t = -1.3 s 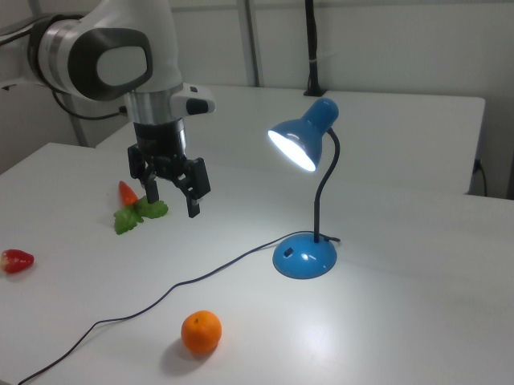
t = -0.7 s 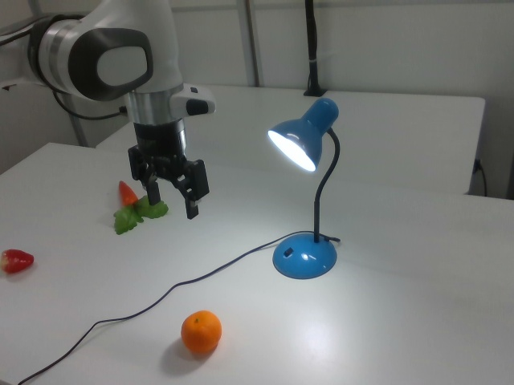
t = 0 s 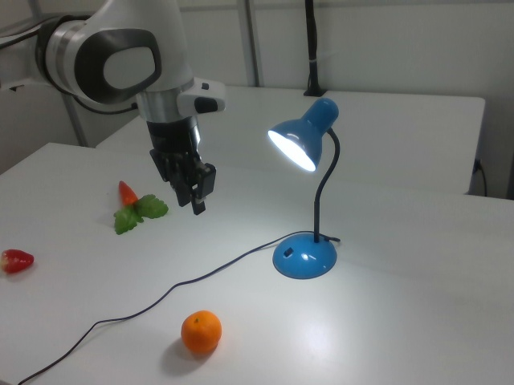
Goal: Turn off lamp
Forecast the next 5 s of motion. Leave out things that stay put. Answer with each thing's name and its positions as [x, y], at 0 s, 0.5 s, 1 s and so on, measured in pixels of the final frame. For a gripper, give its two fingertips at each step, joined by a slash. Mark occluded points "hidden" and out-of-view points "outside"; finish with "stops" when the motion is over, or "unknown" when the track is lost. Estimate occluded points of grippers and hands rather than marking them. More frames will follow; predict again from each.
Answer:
robot gripper: [184, 205]/[199, 213] [215, 202]/[226, 209] [242, 204]/[250, 210] [258, 219]/[264, 224] [274, 235]/[278, 238] [281, 247]/[285, 251] [284, 252]/[288, 256] stops

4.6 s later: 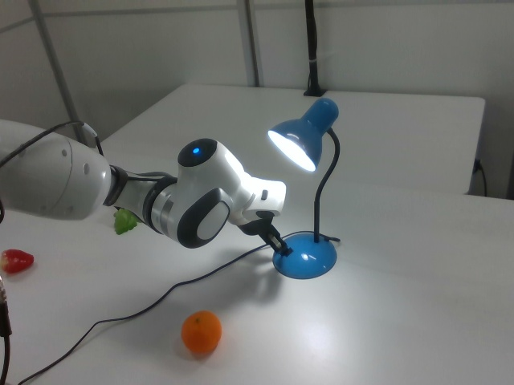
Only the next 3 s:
robot gripper: [284, 253]/[288, 256] [285, 253]/[288, 256] [285, 253]/[288, 256] [261, 239]/[272, 246] [229, 220]/[249, 233] [196, 202]/[227, 219] [171, 194]/[207, 212]

